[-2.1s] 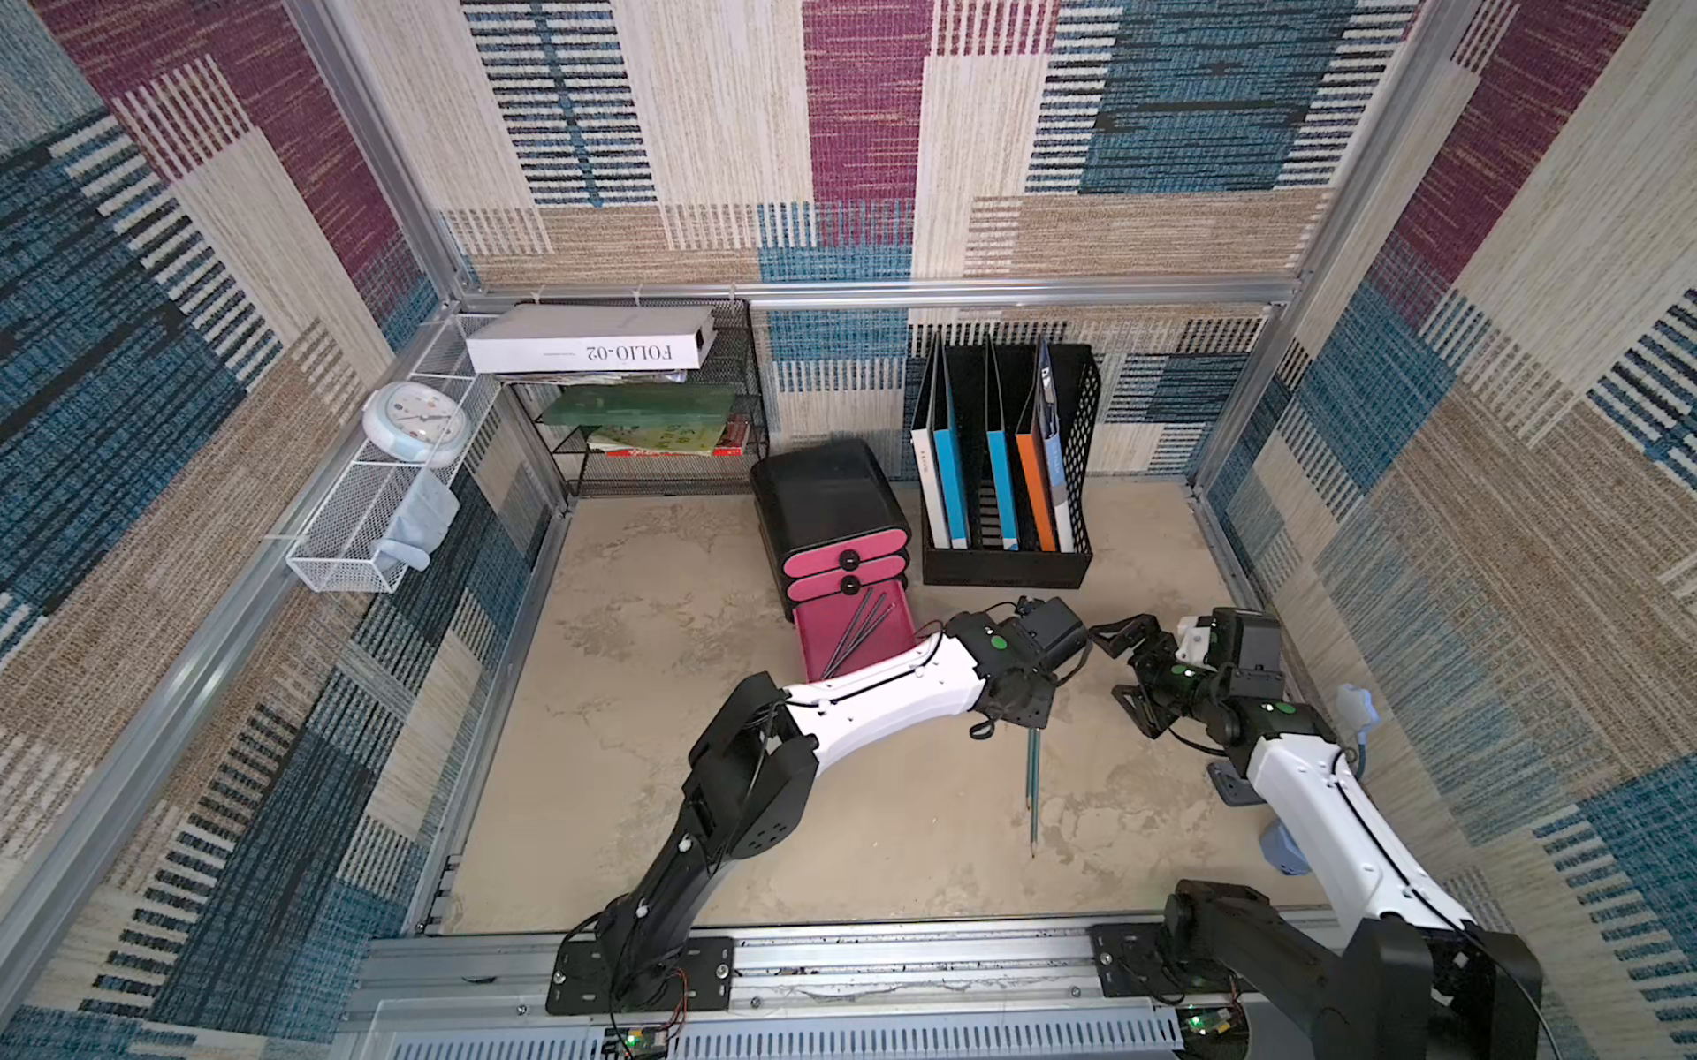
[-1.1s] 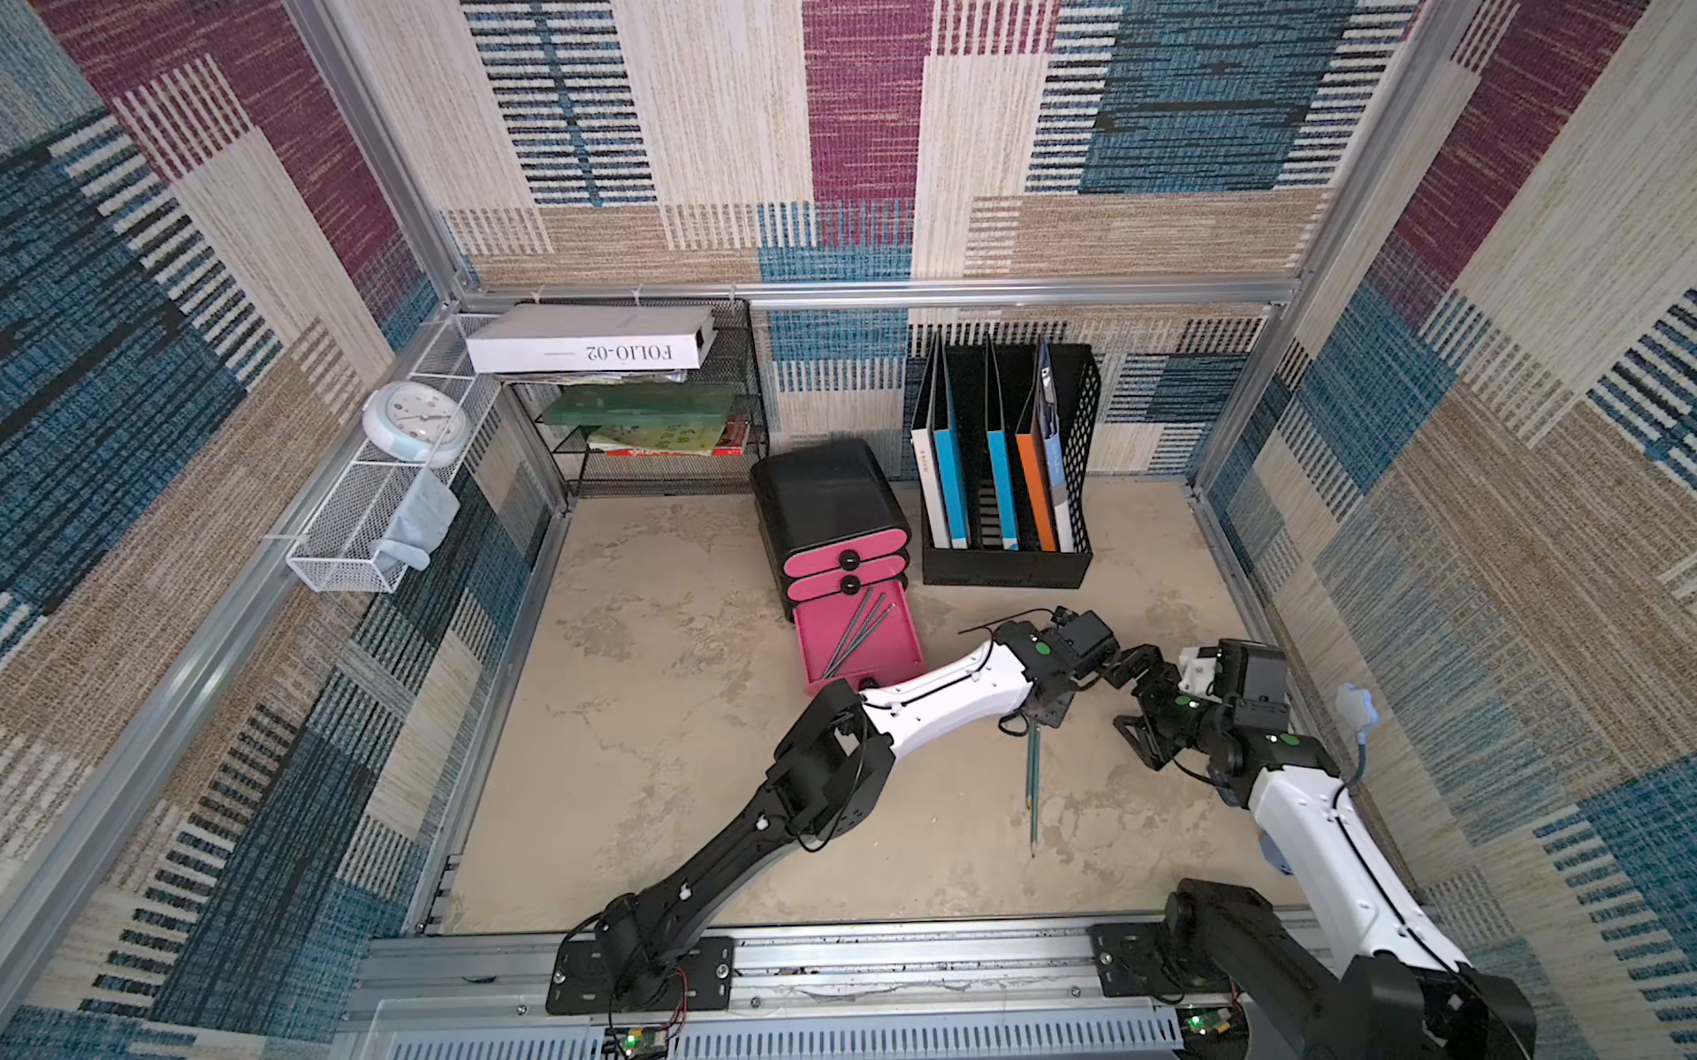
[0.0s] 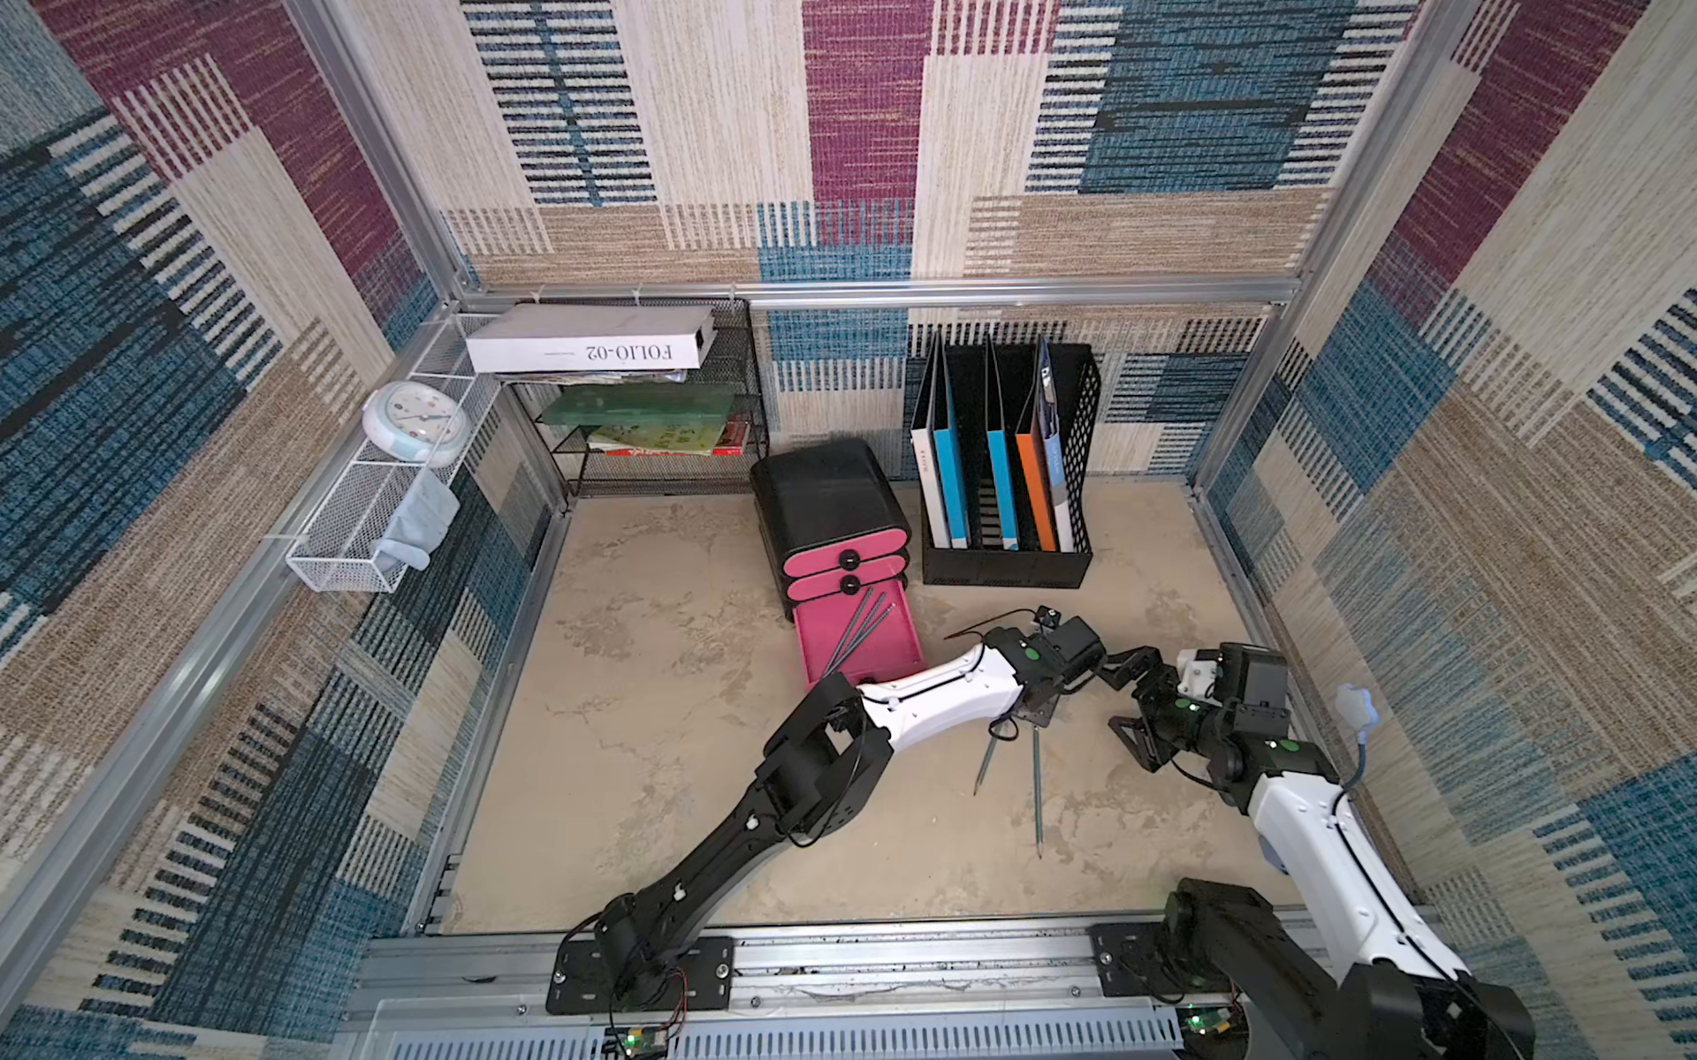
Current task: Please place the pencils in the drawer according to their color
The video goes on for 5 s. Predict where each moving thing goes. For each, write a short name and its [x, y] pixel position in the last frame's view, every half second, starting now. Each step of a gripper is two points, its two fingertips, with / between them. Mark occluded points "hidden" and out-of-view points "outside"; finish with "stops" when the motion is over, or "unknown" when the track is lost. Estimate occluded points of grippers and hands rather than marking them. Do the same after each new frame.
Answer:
teal pencil: [994, 745] [931, 726] hidden [856, 636] hidden hidden hidden hidden hidden [856, 641] [856, 641]
robot's left gripper: [1009, 695]/[1012, 696] [960, 672]/[963, 674] [917, 598]/[919, 601] [900, 576]/[902, 578] [882, 601]/[884, 603] [878, 574]/[897, 588] [906, 614]/[934, 623] [931, 681]/[961, 681] [1010, 741]/[1041, 743] [1027, 779]/[1057, 786] [1020, 788]/[1049, 797]

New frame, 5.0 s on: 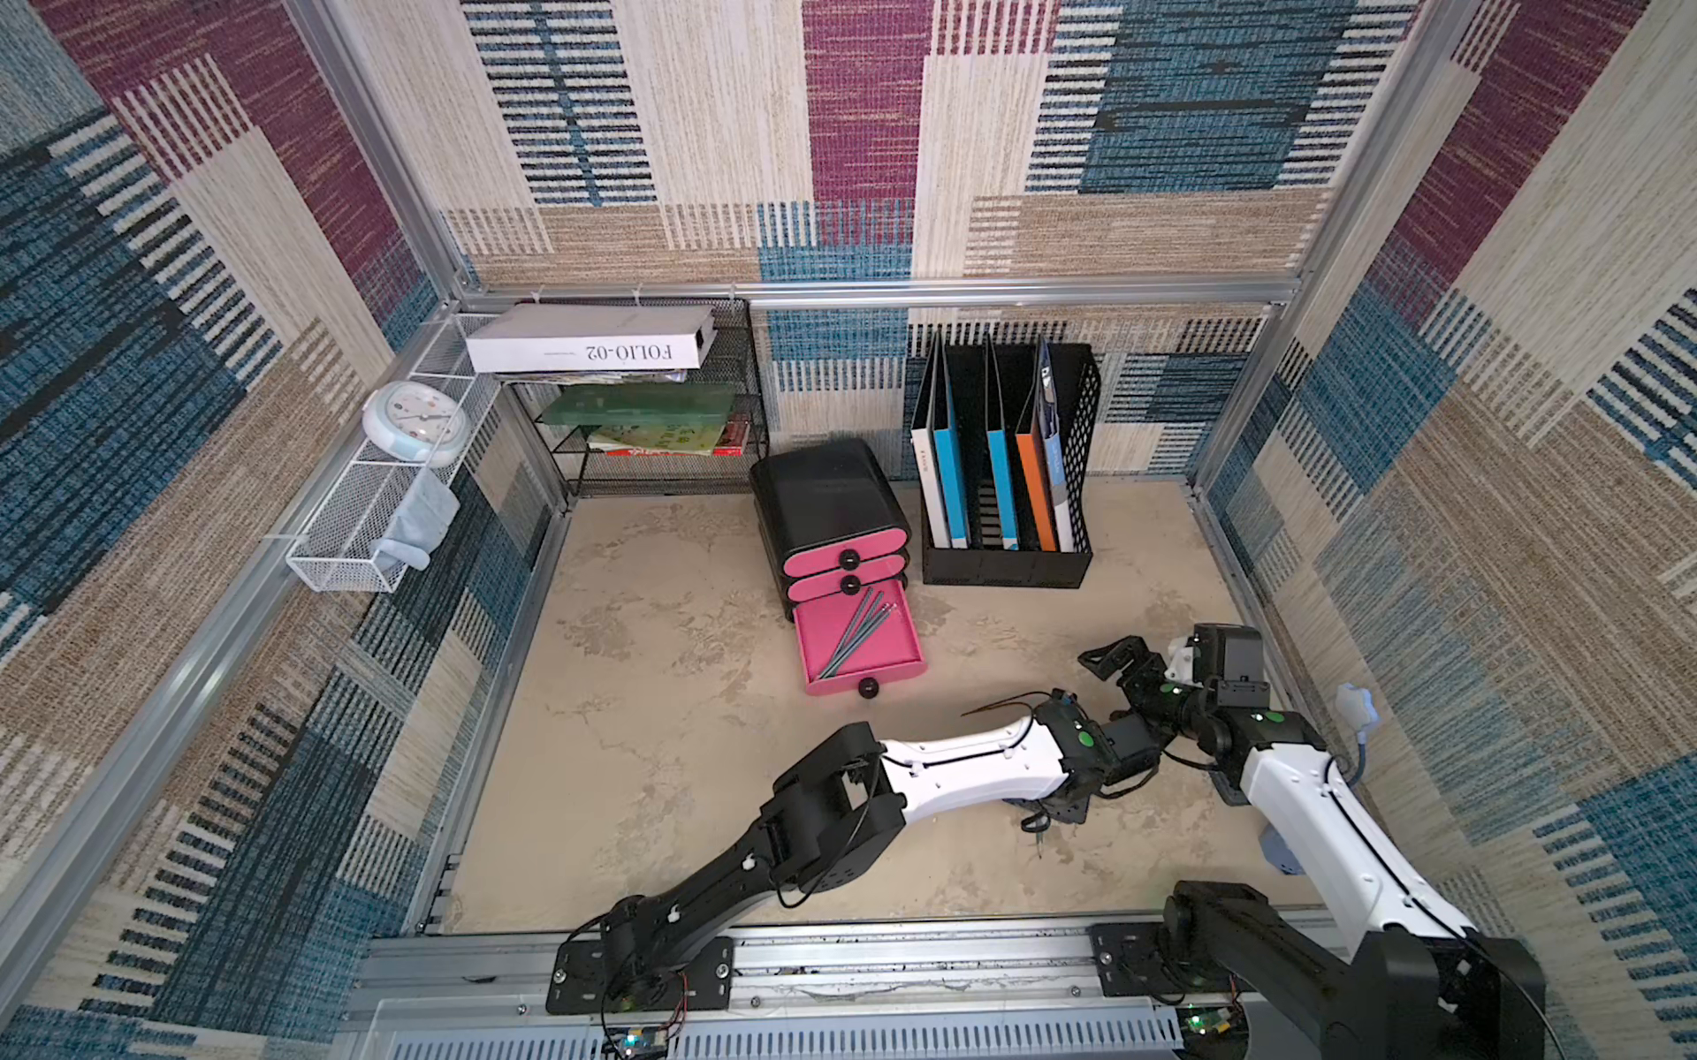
teal pencil: [1037, 787] hidden hidden hidden [949, 750] [1000, 797] [1053, 853] [1073, 868] [1059, 853] [1025, 831] [952, 758]
robot's left gripper: [1020, 788]/[1049, 797] [1024, 789]/[1031, 791] [1011, 773]/[1014, 775] [939, 713]/[943, 715] [898, 638]/[899, 639] [945, 656]/[967, 674] [1048, 802]/[1076, 832] [1065, 846]/[1091, 881] [1062, 847]/[1064, 850] [1039, 829]/[1042, 833] [946, 750]/[949, 753]
robot's right gripper: [1082, 656]/[1111, 713] [1083, 652]/[1112, 710] [1081, 646]/[1108, 702] [1060, 637]/[1080, 687] [1059, 663]/[1074, 708] [1053, 660]/[1077, 714] [1064, 657]/[1093, 715] [1069, 634]/[1098, 693] [1070, 625]/[1098, 683] [1068, 612]/[1095, 671] [1063, 596]/[1088, 654]

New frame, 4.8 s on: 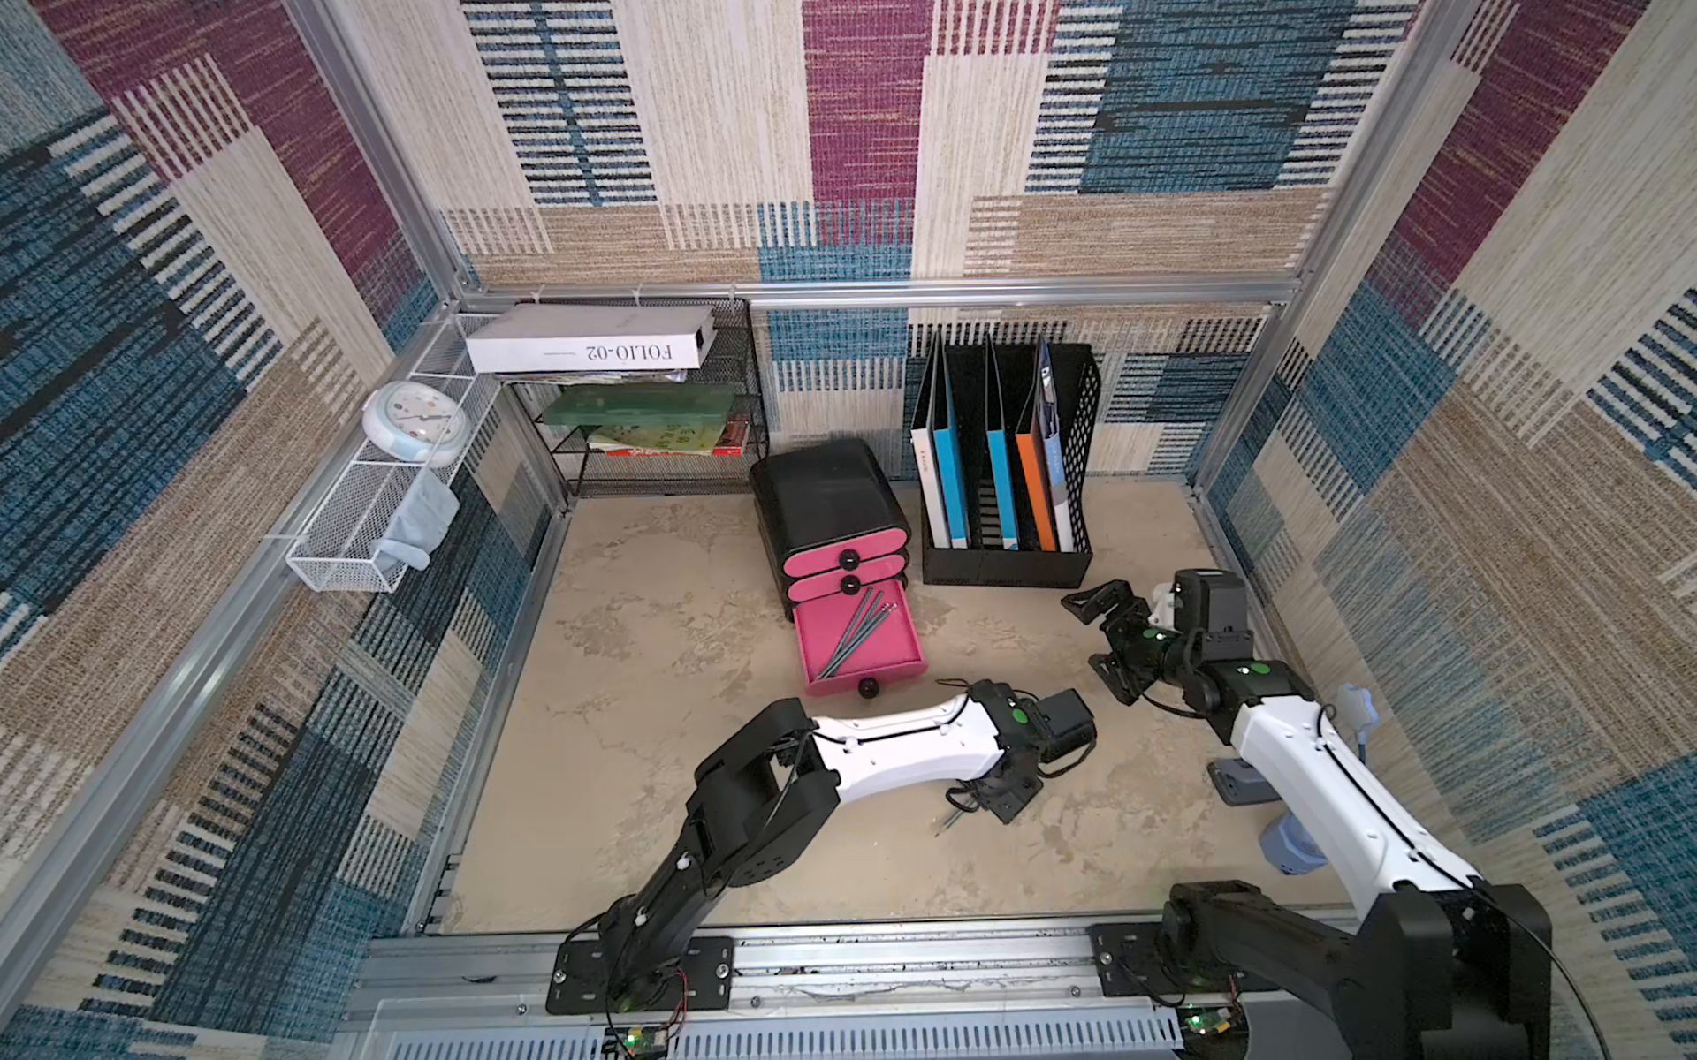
teal pencil: [856, 641] [856, 641] [856, 641] hidden hidden [856, 641] [856, 641] [856, 641] [854, 633] [833, 594] hidden
teal pencil: [978, 798] [912, 698] [863, 639] hidden hidden [859, 639] [859, 639] [859, 639] [856, 631] [835, 594] hidden
pink drawer with black knob: [859, 639] [859, 639] [859, 639] [859, 639] [859, 639] [859, 639] [859, 639] [859, 639] [856, 628] [841, 599] [838, 591]
robot's left gripper: [985, 786]/[988, 789] [908, 670]/[911, 673] [880, 592]/[882, 594] [858, 627]/[860, 629] [843, 625]/[862, 642] [839, 553]/[875, 565] [747, 515]/[786, 509] [743, 514]/[778, 506] [762, 505]/[795, 497] stops
robot's right gripper: [1065, 599]/[1090, 657] [1052, 608]/[1075, 664] [1048, 631]/[1068, 685] [1051, 630]/[1070, 685] [1050, 628]/[1067, 682] [997, 644]/[1019, 693] [932, 678]/[943, 696] [907, 688]/[908, 690] [881, 670]/[881, 672] [860, 624]/[861, 626] [856, 602]/[857, 604]

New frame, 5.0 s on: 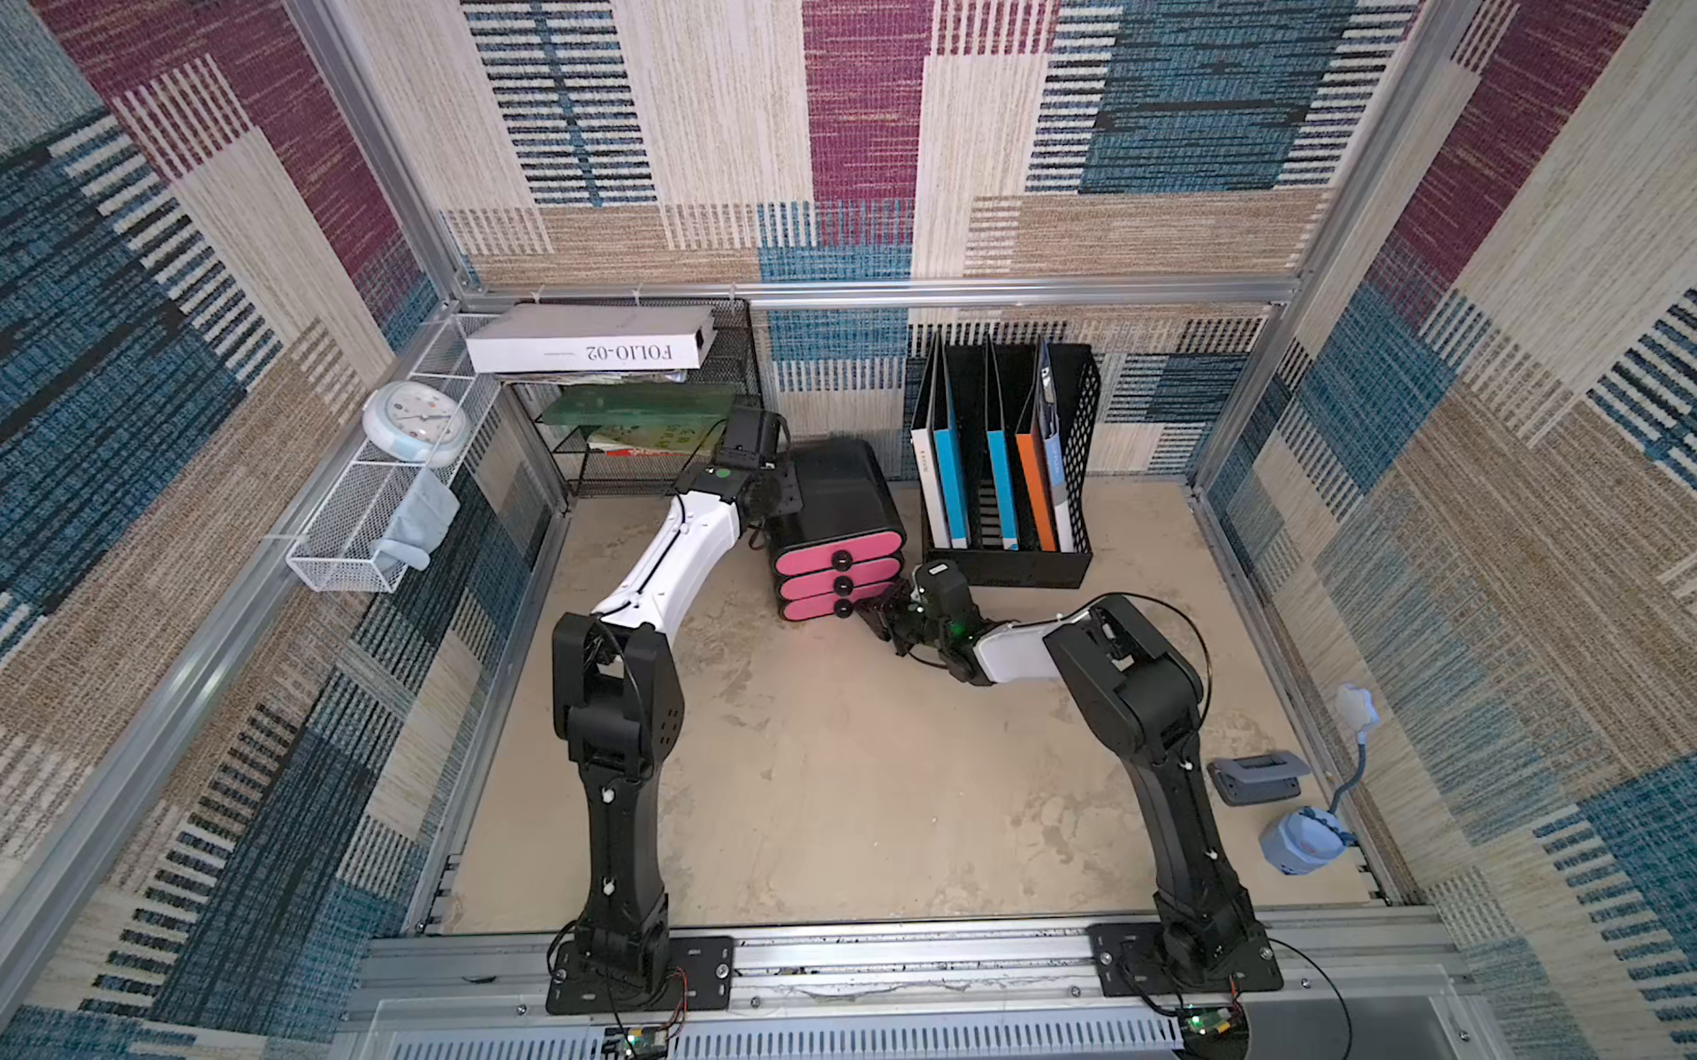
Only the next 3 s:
robot's left gripper: [765, 507]/[795, 500] [765, 512]/[797, 506] [764, 507]/[801, 505] [657, 602]/[737, 602] [619, 660]/[698, 655] [611, 673]/[681, 661] [636, 640]/[701, 632]
robot's right gripper: [856, 602]/[857, 604] [865, 598]/[865, 599] [910, 589]/[917, 599] [1027, 548]/[1074, 578] [1110, 554]/[1185, 572] [1124, 630]/[1195, 646] [1117, 628]/[1187, 639]

